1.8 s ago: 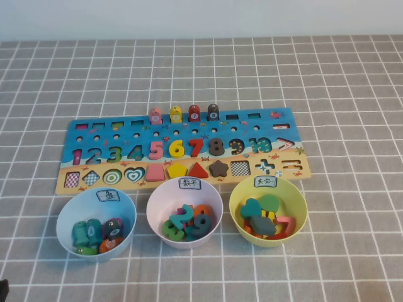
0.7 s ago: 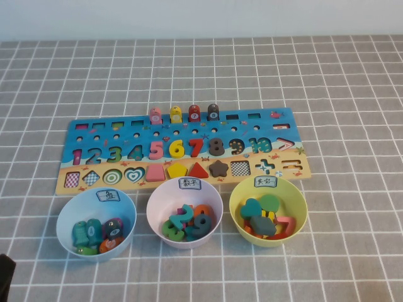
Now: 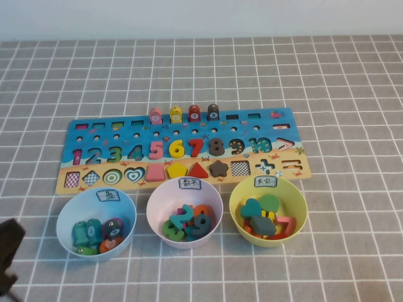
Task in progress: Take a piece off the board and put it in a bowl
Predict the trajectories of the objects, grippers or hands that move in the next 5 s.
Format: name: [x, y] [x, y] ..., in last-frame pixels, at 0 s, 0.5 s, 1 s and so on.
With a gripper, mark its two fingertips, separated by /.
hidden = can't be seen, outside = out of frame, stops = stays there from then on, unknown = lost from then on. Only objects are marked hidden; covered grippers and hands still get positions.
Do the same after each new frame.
robot's left gripper: [12, 229]/[12, 229] [58, 193]/[58, 193] [116, 149]/[116, 149] [158, 145]/[158, 145] [147, 158]/[170, 165] [137, 163]/[163, 166] [142, 167]/[167, 170] [141, 169]/[166, 170] [143, 171]/[162, 172] [144, 171]/[163, 172] [148, 168]/[162, 168]

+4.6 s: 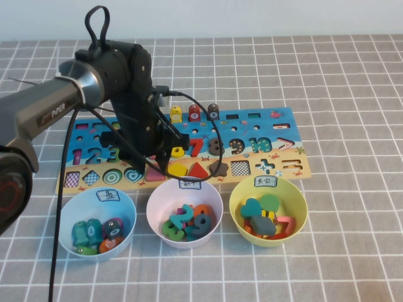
robot's left gripper: [145, 169]/[163, 170] [148, 168]/[162, 168] [149, 167]/[168, 168] [143, 166]/[163, 167] [145, 168]/[162, 168] [146, 168]/[163, 168] [146, 169]/[163, 170] [145, 167]/[162, 168] [133, 154]/[145, 165] [148, 155]/[147, 169] [148, 152]/[147, 168]

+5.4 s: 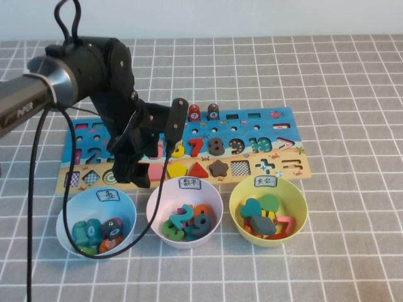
pink trapezoid block: [155, 172] [155, 172] [155, 172] [155, 172] [155, 172] [155, 172] [155, 172] [155, 172] [155, 172] [154, 161] [154, 152]
robot's left gripper: [150, 157]/[144, 182] [154, 159]/[147, 183] [157, 157]/[151, 181] [158, 157]/[153, 181] [155, 161]/[151, 180] [155, 164]/[151, 181] [156, 163]/[152, 180] [155, 165]/[153, 178] [155, 165]/[153, 178] [155, 160]/[152, 174] [147, 135]/[146, 151]

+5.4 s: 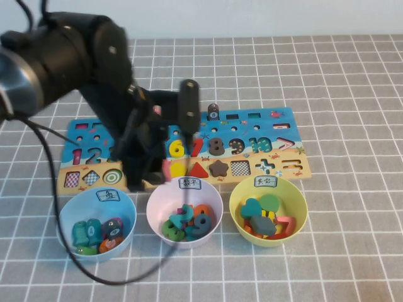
pink trapezoid block: [161, 171] [243, 202] [271, 222] [267, 224] [269, 222] [274, 222] stops
robot's left gripper: [160, 162]/[159, 179] [245, 201]/[260, 213] [264, 218]/[282, 226] [258, 216]/[275, 225] [261, 210]/[279, 220] [260, 204]/[284, 216] [228, 177]/[228, 178] [169, 204]/[169, 204] [162, 208]/[162, 208] [69, 188]/[69, 188] outside

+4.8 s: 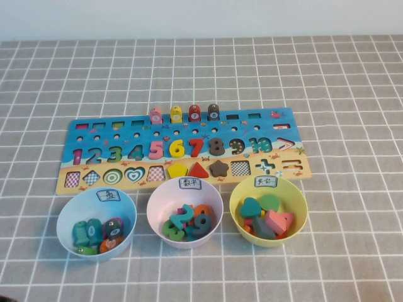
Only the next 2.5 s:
robot's left gripper: outside outside outside [0, 290]/[1, 290] stops

